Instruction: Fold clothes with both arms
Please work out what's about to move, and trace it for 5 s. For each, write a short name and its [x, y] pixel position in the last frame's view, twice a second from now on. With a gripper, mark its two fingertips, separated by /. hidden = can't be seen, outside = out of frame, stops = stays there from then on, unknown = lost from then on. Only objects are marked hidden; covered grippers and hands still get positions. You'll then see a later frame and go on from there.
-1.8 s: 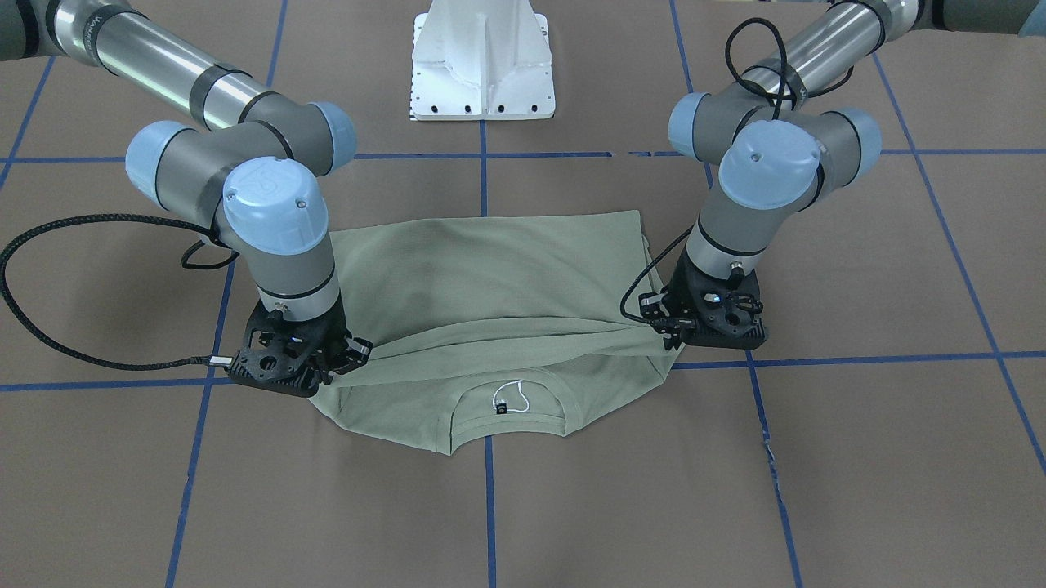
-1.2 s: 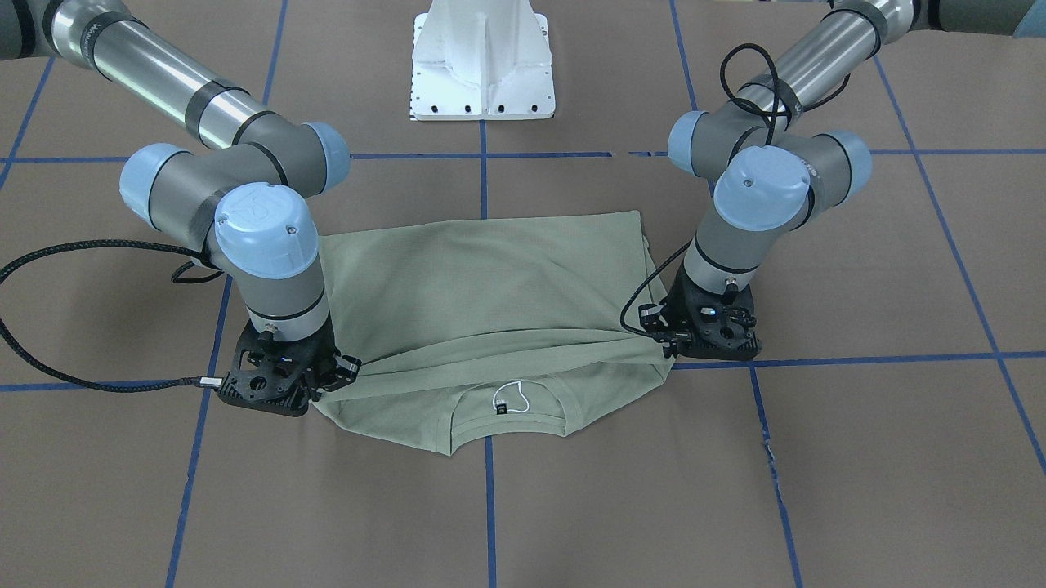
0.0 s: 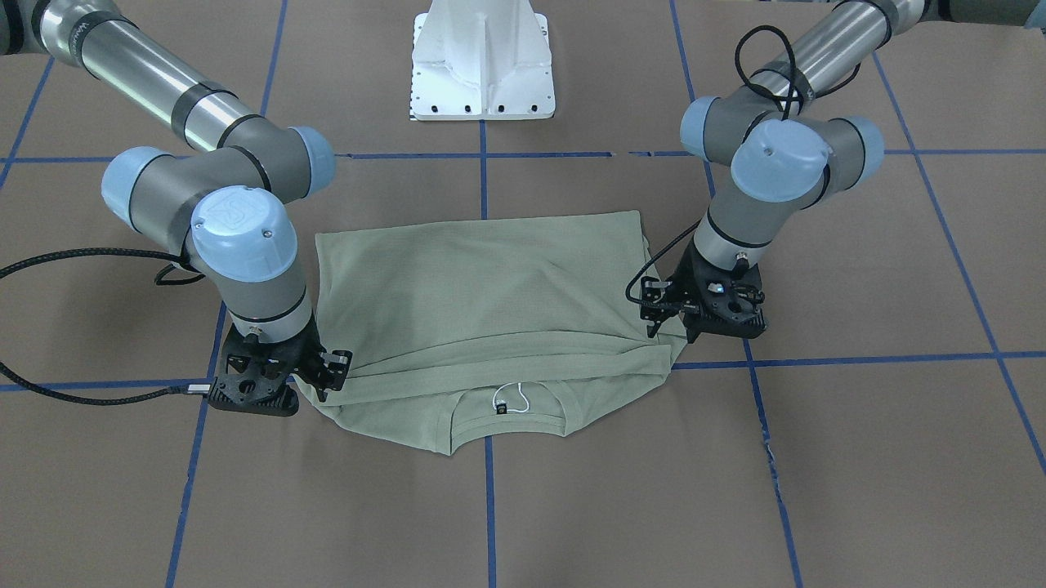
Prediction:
green T-shirt: [494, 323] [494, 323] [494, 323] [497, 323] [505, 322] [512, 321] [543, 339] [599, 381] [604, 415] stops
robot's left gripper: [685, 338]/[652, 333] [683, 242]/[629, 232] [654, 217]/[607, 212] [652, 229]/[611, 225] [628, 228]/[621, 227] [635, 219]/[633, 219] [725, 297]/[723, 297] [781, 438]/[780, 438] [785, 514]/[783, 513] [830, 507]/[779, 494] [841, 476]/[774, 456]
robot's right gripper: [320, 395]/[285, 391] [299, 363]/[230, 365] [295, 358]/[226, 361] [295, 358]/[226, 360] [295, 358]/[226, 360] [295, 358]/[226, 360] [296, 357]/[228, 359] [299, 356]/[230, 358] [309, 352]/[240, 354] [387, 343]/[323, 339] [453, 319]/[403, 303]

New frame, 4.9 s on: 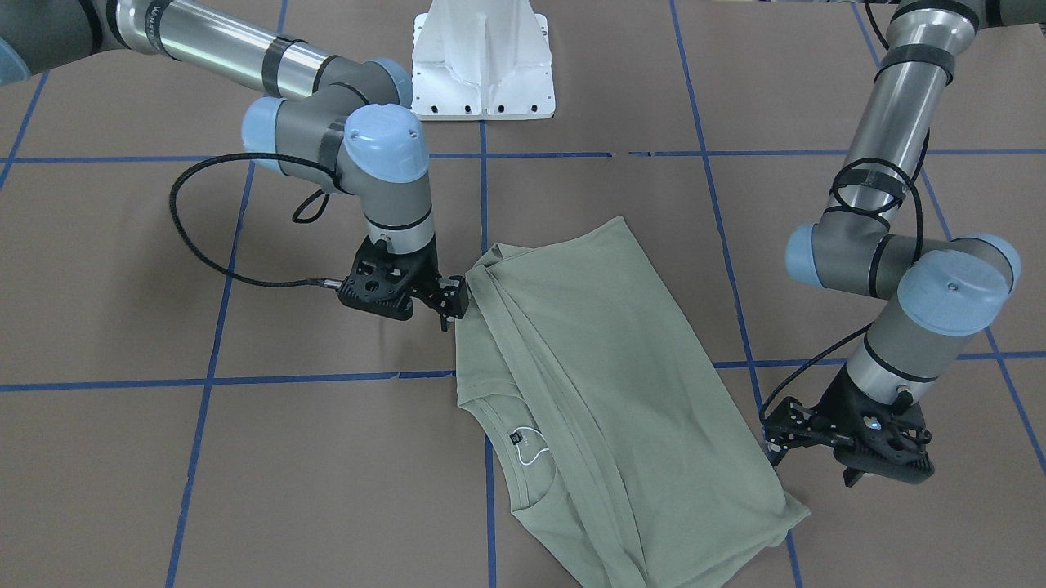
green T-shirt: [608, 416] [608, 416] [604, 414] [593, 405] [582, 397] [562, 375] [527, 330] [524, 327] stops
robot's left gripper: [843, 483]/[775, 463] [842, 470]/[775, 450] [843, 468]/[776, 448] [843, 467]/[777, 447] [841, 466]/[776, 446] [837, 465]/[771, 445] stops
robot's right gripper: [443, 328]/[388, 313] [463, 309]/[424, 294] [470, 312]/[438, 300] [464, 307]/[458, 305] [461, 299]/[460, 299] [428, 226]/[426, 226] [419, 173]/[418, 173] [424, 174]/[402, 170] [460, 206]/[402, 204] [499, 244]/[446, 244] [488, 251]/[460, 251]

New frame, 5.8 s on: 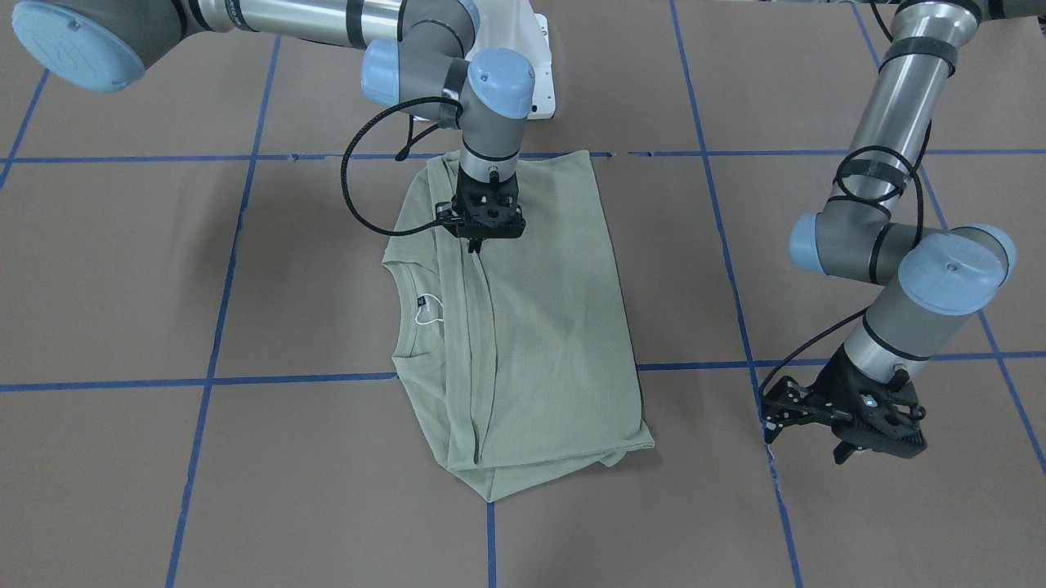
robot's left gripper: [832, 459]/[768, 440] [830, 458]/[766, 439] [827, 457]/[764, 437] [825, 456]/[762, 436] [822, 455]/[759, 435] [801, 424]/[741, 407] [722, 287]/[674, 271] [647, 208]/[605, 199] [614, 178]/[572, 174] [597, 173]/[556, 171] [592, 168]/[553, 167]
robot's right gripper: [476, 250]/[470, 250] [469, 247]/[469, 247] [427, 239]/[426, 239] [408, 247]/[408, 247] [420, 253]/[393, 254] [429, 226]/[371, 227] [417, 206]/[364, 205] [414, 201]/[365, 198] stops

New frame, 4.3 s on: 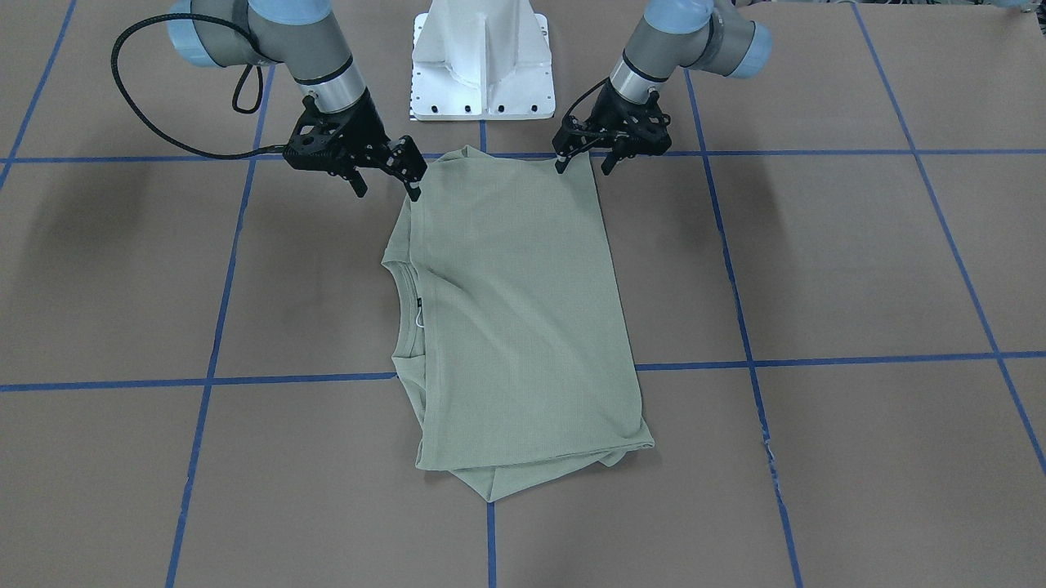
green T-shirt: [518, 323] [518, 323] [518, 323] [518, 323] [518, 323] [518, 323] [518, 323] [518, 323] [518, 323] [516, 315] [507, 276]
robot's left gripper: [601, 174]/[559, 172] [593, 171]/[555, 169] [590, 168]/[553, 166] [575, 169]/[562, 169] [567, 166]/[566, 166] [564, 161]/[562, 161] [562, 157]/[560, 157] [561, 156]/[560, 156] [561, 156]/[560, 156] [560, 154]/[559, 154] [555, 110]/[554, 109]
robot's right gripper: [416, 199]/[366, 195] [415, 199]/[366, 195] [415, 199]/[366, 195] [418, 198]/[370, 192] [424, 188]/[382, 173] [437, 180]/[397, 165] [443, 187]/[408, 173] [438, 188]/[415, 179] [431, 187]/[420, 183] [427, 180]/[424, 179] [411, 130]/[407, 129]

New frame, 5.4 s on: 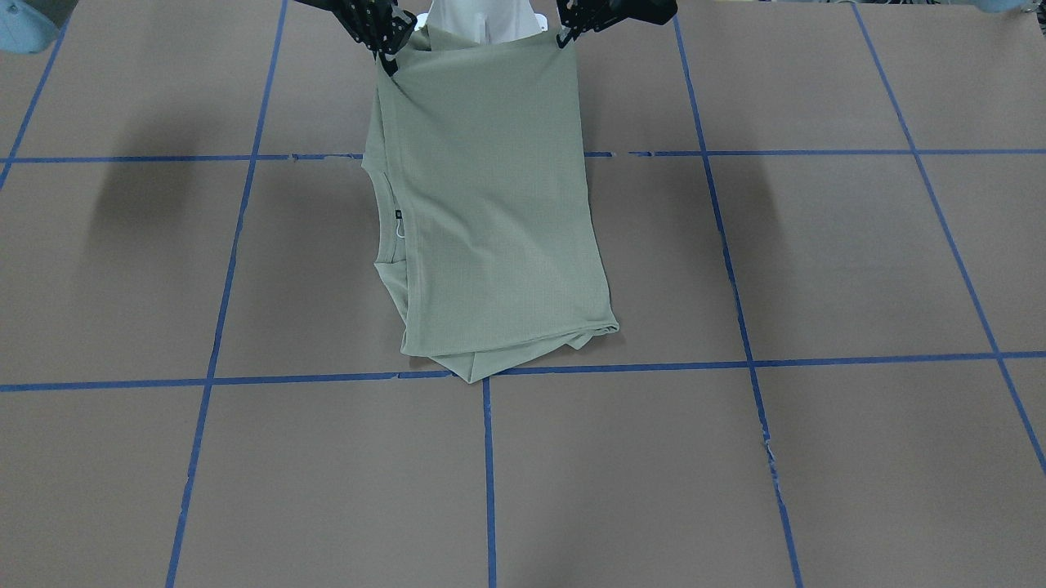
green T-shirt: [490, 207] [493, 232] [496, 256] [499, 275] [498, 277] [498, 282] stops
robot's left gripper: [561, 48]/[560, 47] [558, 101]/[556, 101] [584, 189]/[583, 189] [590, 244]/[589, 244] [591, 265]/[589, 265] [601, 277]/[599, 277] [621, 281]/[590, 278] [673, 292]/[614, 278] stops
robot's right gripper: [391, 75]/[388, 74] [401, 120]/[398, 119] [419, 204]/[415, 203] [427, 274]/[423, 272] [434, 297]/[430, 295] [424, 308]/[420, 307] [447, 314]/[417, 304] [489, 268]/[434, 256] [496, 246]/[443, 238] [486, 261]/[433, 253] [472, 294]/[416, 284]

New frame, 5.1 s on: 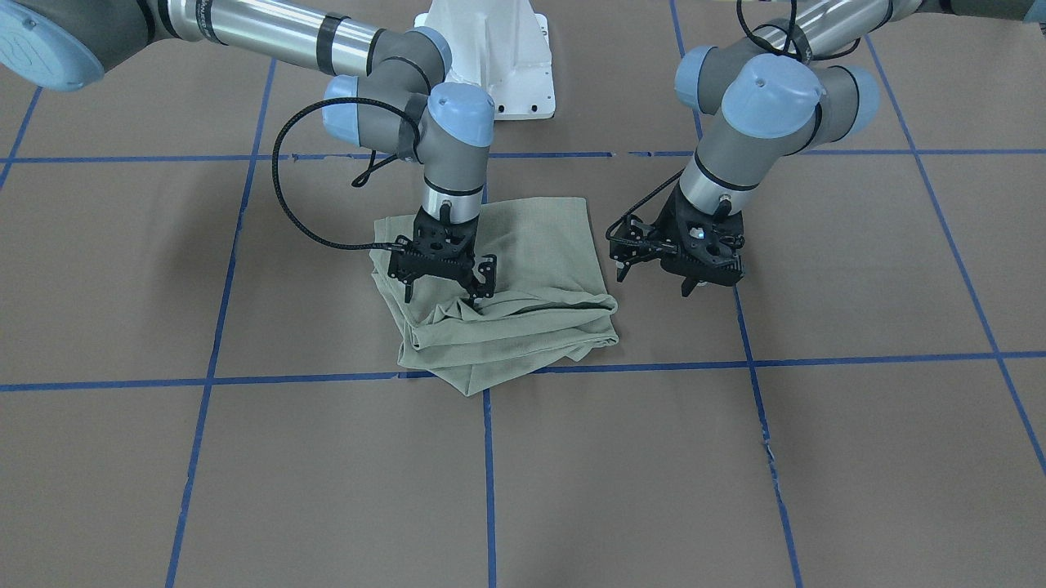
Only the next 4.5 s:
green T-shirt: [497, 287] [497, 287] [497, 287] [497, 287] [498, 289] [512, 306] [525, 323] stops
robot's left gripper: [680, 294]/[621, 279] [681, 293]/[621, 279] [668, 288]/[609, 278] [626, 273]/[572, 267] [620, 292]/[566, 289] [653, 362]/[596, 366] [691, 402]/[630, 406] [707, 383]/[643, 377] [852, 341]/[781, 319] outside/[1005, 261]
robot's right gripper: [467, 311]/[411, 300] [444, 390]/[383, 375] [445, 402]/[380, 389] [440, 389]/[373, 381] [435, 386]/[368, 378] [434, 385]/[367, 377] [432, 384]/[365, 376] [394, 388]/[326, 383] [196, 372]/[113, 381] outside

